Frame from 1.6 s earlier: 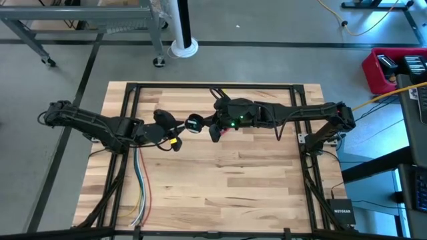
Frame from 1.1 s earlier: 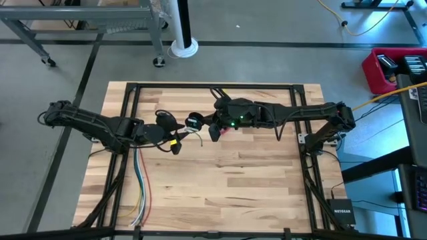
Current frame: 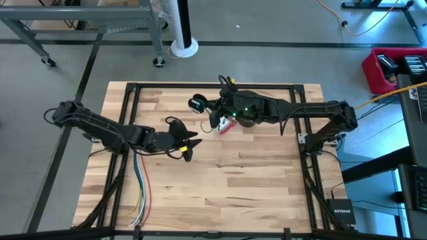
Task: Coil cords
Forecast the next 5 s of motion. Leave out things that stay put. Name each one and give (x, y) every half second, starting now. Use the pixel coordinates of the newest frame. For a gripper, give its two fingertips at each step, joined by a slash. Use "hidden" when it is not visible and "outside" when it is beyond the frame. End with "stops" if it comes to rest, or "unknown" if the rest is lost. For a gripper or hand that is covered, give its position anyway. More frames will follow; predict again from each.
black wire spool: (197, 104) (196, 104) (195, 105) (194, 105) (196, 111) (195, 119) (193, 126) (192, 113) (187, 105) (183, 107) (187, 108)
green wire: (204, 116) (204, 116) (204, 115) (203, 115) (200, 118) (195, 119) (189, 120) (188, 114) (187, 109) (187, 111) (189, 113)
robot's left gripper: (198, 133)/(202, 139) (206, 131)/(210, 137) (208, 129)/(213, 135) (212, 129)/(212, 130) (201, 133)/(201, 133) (178, 118)/(178, 118) (180, 107)/(180, 107) (188, 114)/(188, 114) (198, 119)/(198, 119) (197, 122)/(197, 122) (190, 122)/(190, 122)
robot's right gripper: (204, 103)/(204, 103) (203, 103)/(203, 103) (202, 103)/(202, 103) (201, 104)/(201, 104) (202, 108)/(202, 108) (206, 117)/(206, 117) (199, 124)/(199, 124) (200, 108)/(200, 108) (193, 103)/(193, 103) (190, 102)/(190, 102) (193, 106)/(193, 106)

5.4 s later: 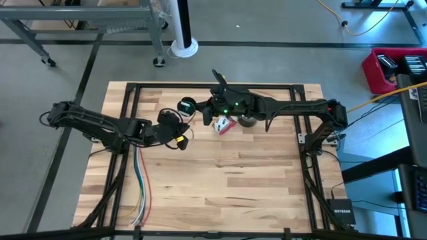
black wire spool: (187, 107) (191, 100) (193, 99) (193, 101) (195, 96) (195, 91) (196, 86) (195, 85) (193, 86) (197, 93) (202, 103)
green wire: (191, 113) (199, 107) (204, 109) (204, 110) (204, 105) (205, 103) (206, 100) (205, 100) (203, 98) (203, 101) (203, 106)
robot's left gripper: (188, 124)/(190, 126) (185, 127)/(187, 128) (187, 129)/(188, 131) (191, 129)/(195, 134) (208, 127)/(213, 132) (210, 115)/(215, 121) (212, 116)/(218, 122) (211, 112)/(217, 117) (212, 109)/(216, 112) (211, 113)/(212, 113) (198, 111)/(198, 111)
robot's right gripper: (193, 105)/(193, 104) (197, 98)/(197, 98) (200, 98)/(200, 98) (200, 99)/(200, 99) (202, 95)/(202, 95) (202, 86)/(202, 86) (203, 83)/(203, 83) (201, 85)/(201, 85) (200, 85)/(200, 85) (200, 86)/(200, 86) (208, 101)/(208, 101)

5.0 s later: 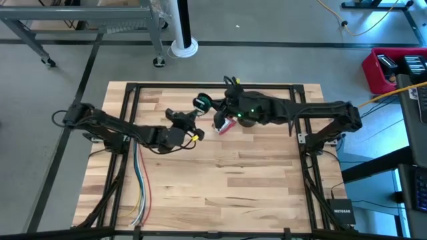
black wire spool: (202, 103) (207, 122) (204, 129) (203, 128) (202, 126) (200, 124) (198, 123) (195, 122) (195, 123) (194, 123) (192, 122)
green wire: (203, 106) (203, 121) (202, 127) (200, 125) (198, 123) (197, 121) (194, 120) (193, 119) stops
robot's left gripper: (198, 111)/(198, 111) (191, 105)/(191, 105) (198, 108)/(198, 108) (204, 115)/(204, 115) (192, 109)/(192, 109) (190, 108)/(190, 108) (193, 114)/(193, 114) (194, 111)/(194, 111) (195, 110)/(195, 111) (198, 116)/(200, 119) (200, 124)/(202, 129)
robot's right gripper: (208, 101)/(208, 101) (214, 121)/(214, 121) (210, 131)/(210, 131) (204, 126)/(204, 126) (208, 127)/(208, 127) (207, 125)/(207, 125) (204, 121)/(205, 121) (201, 121)/(201, 121) (201, 123)/(201, 123) (200, 123)/(200, 123) (197, 118)/(197, 118)

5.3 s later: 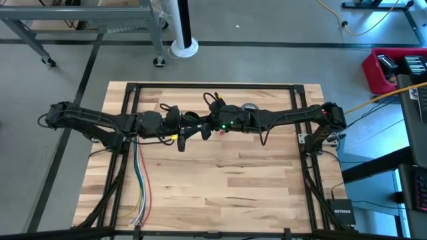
black wire spool: (191, 121) (189, 114) (189, 114) (189, 112) (188, 103) (188, 103) (188, 102) (188, 102) (188, 102) (187, 104) (187, 105)
green wire: (190, 119) (188, 114) (189, 114) (189, 113) (190, 105) stops
robot's left gripper: (201, 125)/(202, 130) (199, 134)/(200, 139) (195, 136)/(198, 140) (196, 132)/(199, 137) (201, 119)/(205, 123) (194, 116)/(199, 120) (193, 112)/(199, 116) (193, 111)/(199, 115) (193, 110)/(198, 114) (193, 110)/(198, 114) (196, 112)/(197, 112)
robot's right gripper: (196, 117)/(196, 117) (195, 113)/(195, 113) (195, 113)/(195, 113) (196, 112)/(196, 112) (194, 103)/(194, 103) (194, 103)/(194, 103) (194, 103)/(194, 103) (194, 104)/(194, 104) (194, 104)/(194, 104) (193, 106)/(193, 106) (192, 109)/(192, 109)

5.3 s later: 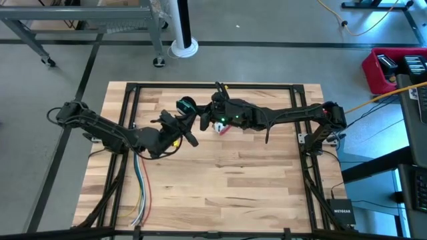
black wire spool: (186, 106) (185, 112) (185, 115) (184, 117) (187, 118) (190, 119) (192, 123) (197, 129) (200, 132) (202, 134) (204, 135)
green wire: (187, 105) (185, 108) (188, 111) (189, 117) (190, 118) (191, 120) (191, 123) (196, 128) (201, 131) (203, 133) (205, 135)
robot's left gripper: (196, 111)/(196, 111) (195, 109)/(195, 109) (201, 116)/(201, 116) (203, 128)/(203, 128) (202, 132)/(202, 132) (195, 132)/(195, 132) (192, 131)/(192, 131) (191, 130)/(192, 131) (193, 132)/(194, 134) (193, 131)/(194, 132) (195, 133)/(197, 137)
robot's right gripper: (192, 109)/(192, 109) (192, 113)/(192, 113) (190, 116)/(190, 116) (189, 117)/(189, 117) (189, 117)/(189, 117) (196, 116)/(196, 116) (198, 123)/(198, 123) (201, 131)/(201, 131) (209, 140)/(209, 140) stops

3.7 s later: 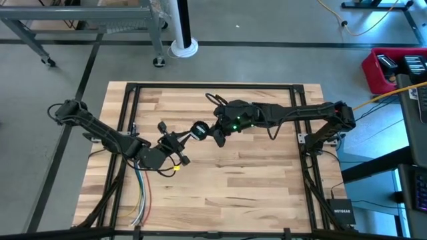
black wire spool: (199, 131) (201, 132) (203, 134) (204, 136) (201, 126) (198, 117) (195, 107) (196, 109) (196, 113) (198, 124) (202, 135)
green wire: (199, 130) (202, 132) (204, 134) (206, 135) (204, 126) (202, 118) (199, 109) (200, 111) (200, 114) (199, 124) (203, 134)
robot's left gripper: (191, 130)/(192, 131) (193, 132)/(194, 134) (194, 132)/(194, 134) (197, 140)/(200, 146) (200, 135)/(204, 140) (207, 126)/(211, 130) (208, 121)/(213, 125) (209, 122)/(211, 123) (209, 128)/(209, 128) (198, 131)/(198, 131) (198, 137)/(198, 137)
robot's right gripper: (205, 135)/(205, 135) (209, 140)/(209, 140) (210, 139)/(210, 139) (210, 137)/(210, 137) (204, 115)/(204, 115) (200, 109)/(200, 109) (200, 110)/(200, 110) (200, 110)/(200, 110) (201, 115)/(201, 115) (202, 127)/(202, 127) (207, 138)/(207, 138)

